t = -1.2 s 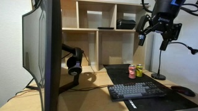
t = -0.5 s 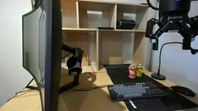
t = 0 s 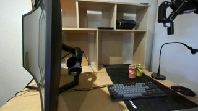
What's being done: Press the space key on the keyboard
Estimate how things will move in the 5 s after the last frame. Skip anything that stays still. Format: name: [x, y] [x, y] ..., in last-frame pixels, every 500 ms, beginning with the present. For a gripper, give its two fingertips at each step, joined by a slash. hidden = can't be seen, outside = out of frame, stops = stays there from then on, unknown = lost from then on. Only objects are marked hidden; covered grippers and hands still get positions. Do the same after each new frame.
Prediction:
black two-finger robot gripper: [170, 34]/[197, 33] [154, 25]/[186, 23] [154, 47]/[188, 43] [147, 71]/[178, 70] [143, 80]/[170, 84] [140, 85]/[163, 91] [137, 91]/[156, 99] [135, 94]/[152, 103] [135, 94]/[150, 104] [134, 95]/[147, 105] [132, 96]/[144, 106]

